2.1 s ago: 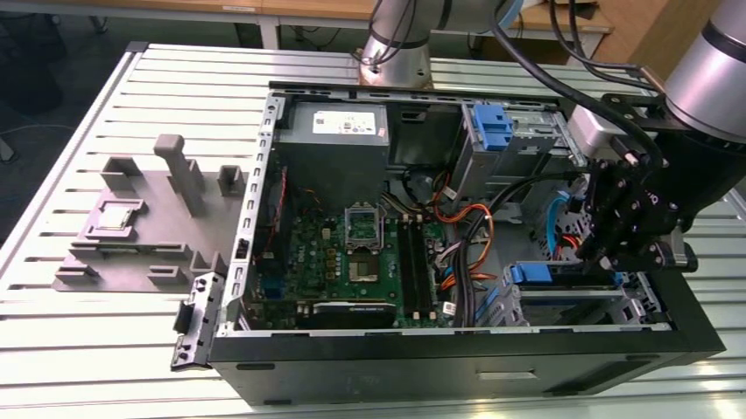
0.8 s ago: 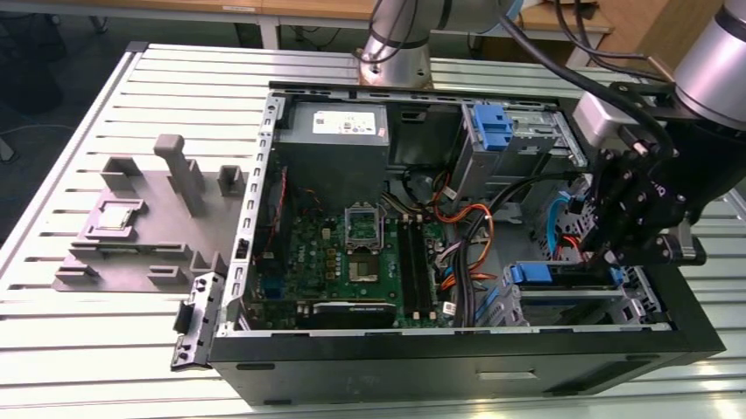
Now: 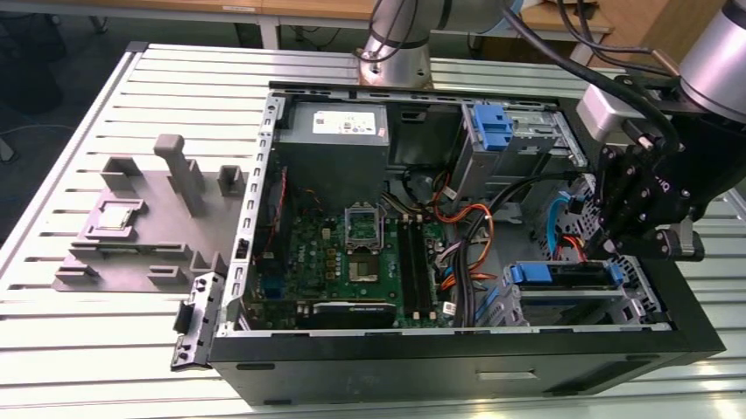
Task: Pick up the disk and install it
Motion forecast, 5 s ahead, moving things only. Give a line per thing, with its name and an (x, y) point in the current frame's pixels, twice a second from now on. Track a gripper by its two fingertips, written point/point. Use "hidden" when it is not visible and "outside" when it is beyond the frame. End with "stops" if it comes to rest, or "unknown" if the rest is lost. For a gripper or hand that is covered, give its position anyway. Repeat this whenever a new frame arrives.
black robot gripper: (583, 248)/(592, 256) (583, 248)/(592, 256) (583, 248)/(592, 256) (579, 248)/(588, 256) (577, 247)/(587, 255) (579, 244)/(588, 252) (580, 242)/(589, 250) (579, 241)/(589, 249) (579, 240)/(588, 248) (581, 235)/(590, 243) (581, 230)/(590, 238)

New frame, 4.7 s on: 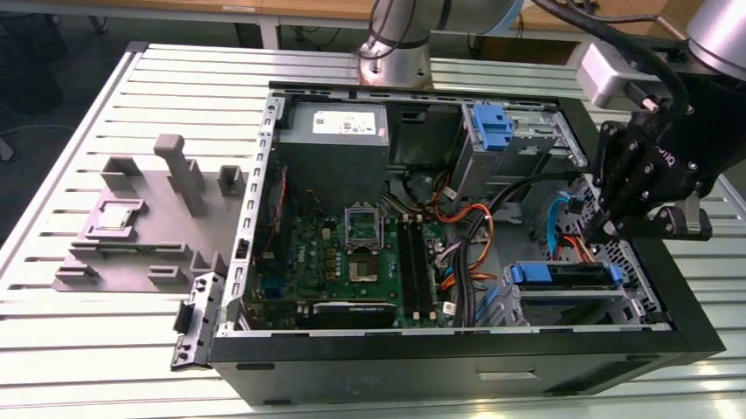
black robot gripper: (582, 233)/(591, 241) (580, 228)/(589, 236) (578, 224)/(588, 232) (577, 221)/(586, 229) (574, 216)/(584, 224) (568, 207)/(578, 214) (565, 201)/(575, 208) (564, 197)/(574, 204) stops

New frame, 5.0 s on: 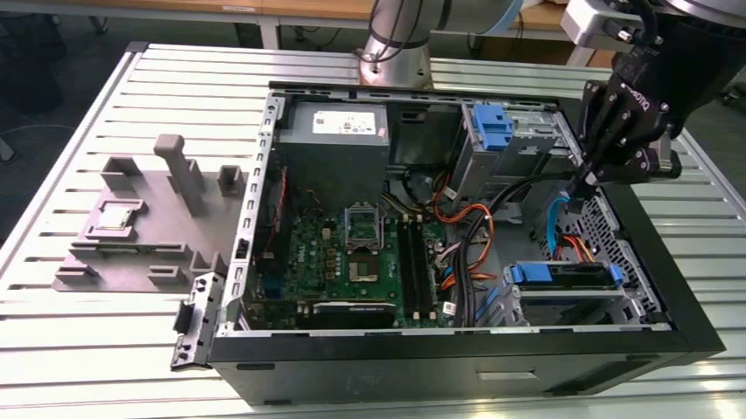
black robot gripper: (567, 192)/(576, 200) (567, 193)/(577, 202) (568, 195)/(577, 203) (569, 197)/(578, 204) (569, 199)/(578, 206) (570, 201)/(578, 208) (570, 205)/(578, 212) (569, 209)/(577, 216) stops

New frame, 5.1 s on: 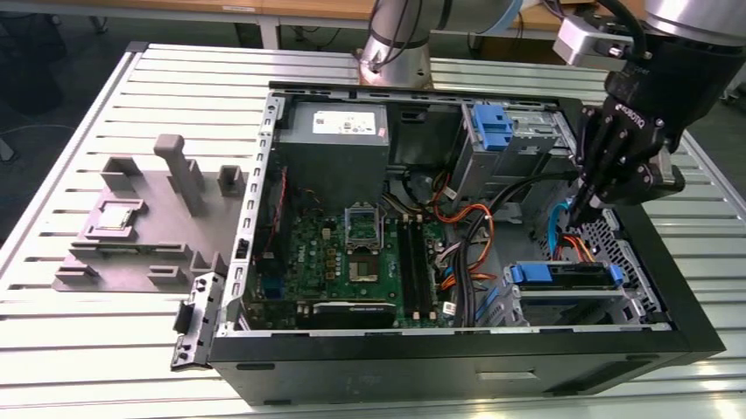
black robot gripper: (568, 214)/(576, 221) (566, 215)/(574, 222) (564, 218)/(573, 225) (563, 222)/(571, 229) (565, 227)/(574, 234) (569, 234)/(577, 241) (570, 236)/(578, 243) (570, 236)/(578, 243) stops

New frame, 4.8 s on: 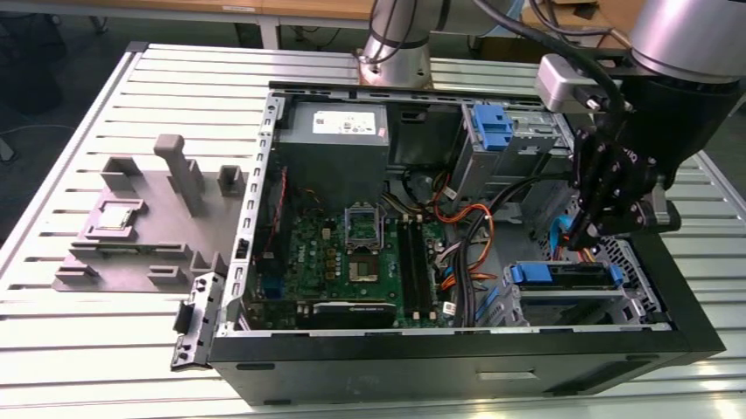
black robot gripper: (568, 241)/(576, 248) (568, 243)/(577, 250) (569, 244)/(577, 251) (569, 246)/(577, 253) (570, 246)/(578, 253) (570, 248)/(578, 255) (570, 251)/(578, 258) (570, 254)/(578, 261) stops

